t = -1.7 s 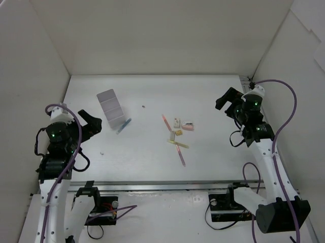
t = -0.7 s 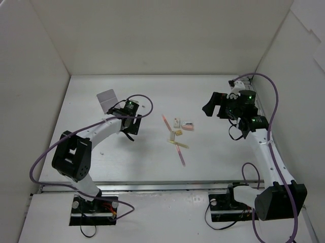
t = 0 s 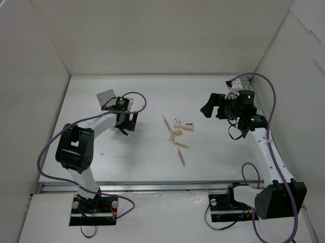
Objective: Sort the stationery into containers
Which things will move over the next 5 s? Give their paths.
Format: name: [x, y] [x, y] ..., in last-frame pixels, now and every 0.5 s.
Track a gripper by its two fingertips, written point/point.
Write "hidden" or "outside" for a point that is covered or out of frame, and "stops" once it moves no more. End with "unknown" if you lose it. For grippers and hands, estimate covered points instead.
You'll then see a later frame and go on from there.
robot's left gripper: [115, 126]/[131, 129] [121, 128]/[136, 131] [132, 130]/[137, 131] [135, 129]/[136, 129] [122, 107]/[122, 107] [89, 103]/[90, 103] [94, 90]/[95, 90] [104, 89]/[104, 89] [103, 89]/[104, 89] [102, 90]/[105, 89] [94, 90]/[110, 83]

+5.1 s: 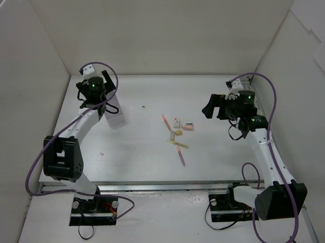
robot's left gripper: [92, 89]/[108, 82] [77, 82]/[92, 73] [91, 96]/[105, 89] [86, 96]/[100, 88] [71, 89]/[86, 80] [102, 77]/[119, 73] [125, 80]/[139, 75] [122, 86]/[134, 79] [120, 91]/[130, 84] [120, 90]/[126, 85] [122, 90]/[124, 88]
robot's right gripper: [203, 110]/[218, 110] [199, 111]/[214, 111] [198, 111]/[213, 111] [168, 94]/[183, 91] [137, 92]/[150, 88] [144, 98]/[158, 96] [192, 83]/[208, 87] [202, 86]/[218, 90] [204, 90]/[220, 95] [208, 91]/[223, 96] [212, 90]/[227, 96]

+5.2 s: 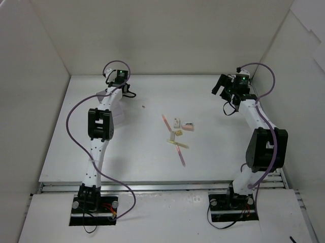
robot's left gripper: [123, 90]/[124, 89] [125, 91]/[125, 91] [141, 83]/[141, 83] [107, 89]/[107, 89] [101, 91]/[101, 91] [102, 91]/[102, 91] [104, 93]/[104, 93] [106, 95]/[106, 95] [106, 98]/[111, 94] [105, 95]/[120, 85] [101, 109]/[118, 102]
robot's right gripper: [213, 90]/[227, 96] [213, 90]/[226, 97] [211, 91]/[224, 98] [205, 92]/[219, 96] [202, 93]/[216, 97] [202, 94]/[216, 98] [202, 94]/[216, 97] [202, 94]/[216, 97] [201, 94]/[215, 98] [190, 102]/[205, 102] [159, 119]/[172, 112]

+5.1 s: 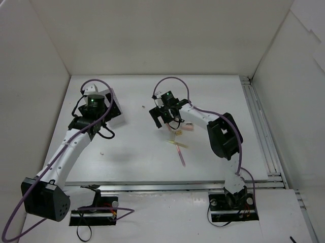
orange highlighter: [167, 123] [167, 123] [165, 124] [161, 125] [160, 120] [159, 119] [141, 114] [111, 105] [97, 100] [96, 93] [97, 90]
robot's left gripper: [100, 117]/[117, 109] [98, 120]/[115, 112] [102, 119]/[118, 111] [133, 116]/[147, 112] [151, 114]/[161, 113] [156, 111]/[159, 111] [157, 111]/[158, 111] [112, 97]/[113, 97] [94, 93]/[95, 92] [94, 86]/[95, 86] [93, 80]/[94, 80]
robot's right gripper: [157, 125]/[170, 117] [163, 125]/[167, 123] [163, 124]/[164, 124] [160, 123]/[161, 122] [157, 118]/[158, 117] [156, 117]/[157, 117] [153, 120]/[158, 116] [154, 122]/[167, 113] [178, 114]/[194, 110] [185, 114]/[202, 111] [187, 114]/[204, 112]

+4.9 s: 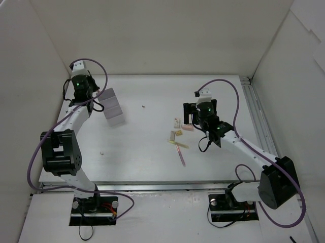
orange highlighter: [97, 90] hidden hidden [103, 98] [103, 98] [103, 98] [103, 98] [103, 98] hidden hidden hidden
pink highlighter: [180, 155] [180, 155] [180, 155] [180, 155] [180, 155] [180, 155] [178, 155] [166, 158] hidden hidden hidden
robot's left gripper: [93, 80]/[94, 80] [100, 88]/[101, 88] [96, 90]/[109, 86] [127, 88]/[144, 86] [170, 136]/[185, 140] [177, 146]/[188, 149] [179, 150]/[181, 151] [167, 153]/[168, 153] [136, 115]/[137, 115] [101, 90]/[102, 90] [99, 82]/[99, 82]
robot's right gripper: [187, 114]/[204, 112] [187, 114]/[205, 112] [188, 114]/[205, 112] [199, 116]/[216, 119] [223, 124]/[238, 134] [223, 126]/[238, 136] [222, 126]/[237, 136] [215, 130]/[231, 138] [195, 128]/[211, 130] [185, 132]/[200, 129] [183, 132]/[198, 128]

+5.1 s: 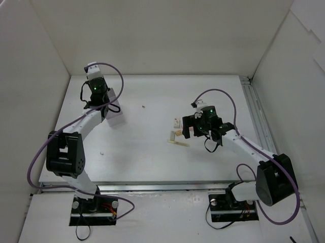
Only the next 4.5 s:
yellow highlighter: [178, 143] [178, 143] [178, 143] [178, 143] [178, 143] [178, 145] [176, 147] [174, 148] hidden [155, 120]
robot's left gripper: [98, 81]/[99, 81] [100, 82]/[100, 82] [97, 88]/[103, 85] [94, 86]/[111, 80] [111, 104]/[128, 99] [105, 103]/[122, 98] [99, 104]/[117, 99] [111, 107]/[129, 104] [142, 113]/[157, 111] [149, 110]/[156, 109]
robot's right gripper: [183, 133]/[198, 128] [183, 132]/[198, 128] [183, 133]/[197, 128] [177, 138]/[192, 132] [172, 148]/[185, 140] [172, 151]/[180, 146] [179, 151]/[180, 151] [176, 150]/[176, 150] [162, 130]/[163, 130] [155, 122]/[155, 122]

